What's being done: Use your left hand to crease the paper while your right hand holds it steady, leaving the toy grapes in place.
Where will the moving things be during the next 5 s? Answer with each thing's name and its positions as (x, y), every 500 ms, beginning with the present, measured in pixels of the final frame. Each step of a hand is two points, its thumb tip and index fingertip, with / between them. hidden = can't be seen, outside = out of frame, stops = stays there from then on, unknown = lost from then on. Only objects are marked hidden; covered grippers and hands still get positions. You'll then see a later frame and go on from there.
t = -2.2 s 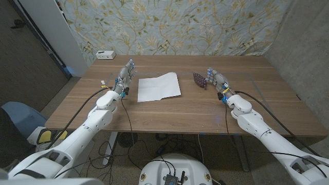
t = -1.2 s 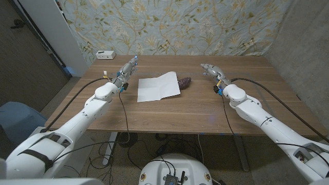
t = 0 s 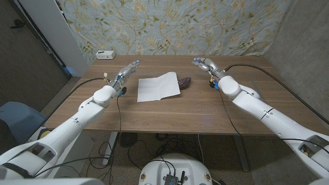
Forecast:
left robot hand: (136, 71)/(138, 61) (135, 73)/(138, 63) (134, 75)/(136, 65) (133, 77)/(135, 67) (132, 79)/(134, 69) (132, 81)/(134, 70) (131, 81)/(133, 70) (131, 81)/(133, 70) (130, 81)/(131, 70) stops
right robot hand: (193, 63)/(195, 60) (189, 64)/(191, 61) (185, 68)/(187, 63) (182, 72)/(184, 66) (180, 75)/(182, 69) (178, 78)/(180, 72) (174, 79)/(175, 74) (170, 80)/(171, 76) (168, 82)/(168, 79) (168, 85)/(168, 81) (169, 87)/(169, 84)

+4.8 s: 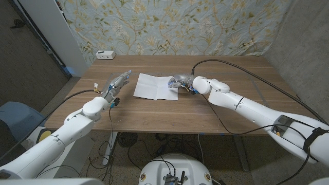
white paper sheet: (156, 87) (156, 87) (157, 86) (158, 86) (158, 86) (159, 86) (161, 87) (162, 87) (165, 88) (168, 88) (168, 88)
left robot hand: (129, 82)/(130, 71) (130, 82)/(129, 71) (130, 83)/(127, 71) (129, 79)/(131, 73) (130, 77)/(135, 73) (130, 75)/(137, 70) (136, 68)/(143, 69) (142, 66)/(149, 68) (146, 68)/(153, 69) (148, 70)/(156, 72) (150, 74)/(157, 74)
right robot hand: (169, 86)/(169, 83) (170, 88)/(170, 85) (172, 89)/(171, 86) stops

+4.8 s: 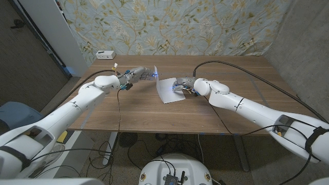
left robot hand: (148, 72)/(156, 73) (154, 77)/(159, 75) (160, 78)/(164, 77) (160, 79)/(164, 78) (160, 80)/(164, 80) (160, 81)/(164, 82) (161, 82)/(166, 85) (163, 84)/(166, 88) (162, 86)/(165, 90) stops
right robot hand: (174, 90)/(173, 87) (173, 89)/(172, 87) (172, 88)/(172, 86) (174, 84)/(174, 80) (176, 79)/(177, 75) (178, 75)/(179, 69) (180, 73)/(181, 67) (177, 76)/(176, 72) (175, 79)/(174, 76) (174, 82)/(173, 79) (174, 84)/(173, 82)

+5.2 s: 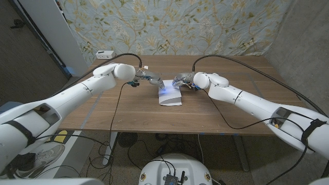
left robot hand: (162, 87)/(164, 88) (162, 87)/(165, 82) (159, 91)/(164, 82) (157, 96)/(164, 83) (154, 98)/(165, 85) (154, 100)/(167, 88) (154, 102)/(169, 90) (155, 102)/(170, 90) (157, 103)/(171, 91) (157, 104)/(172, 93) (157, 105)/(173, 94)

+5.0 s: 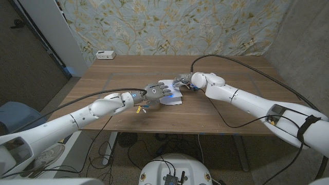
white paper sheet: (170, 92) (170, 92) (170, 92) (171, 92) (170, 91) (169, 89) (168, 86) stops
left robot hand: (157, 105)/(173, 94) (156, 107)/(172, 97) (157, 108)/(173, 97) (159, 107)/(174, 97) (161, 103)/(170, 97) (161, 99)/(168, 93) (161, 95)/(166, 90) (163, 93)/(170, 89) (164, 91)/(175, 87) (166, 89)/(174, 84) (166, 87)/(166, 77)
right robot hand: (174, 87)/(173, 84) (174, 87)/(173, 84) (174, 87)/(173, 84) (174, 87)/(173, 84) (174, 87)/(173, 84) (174, 87)/(173, 84) (174, 86)/(173, 84) (174, 84)/(173, 81) (173, 82)/(173, 79) (173, 80)/(173, 76) (174, 78)/(173, 74)

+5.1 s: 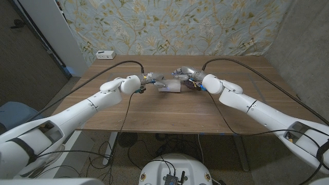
right robot hand: (174, 77)/(173, 74) (175, 73)/(173, 68) (175, 70)/(173, 65) (174, 71)/(172, 67) (173, 75)/(171, 72) (172, 78)/(171, 75) (171, 82)/(170, 79) (170, 84)/(169, 81) (169, 85)/(167, 83) stops

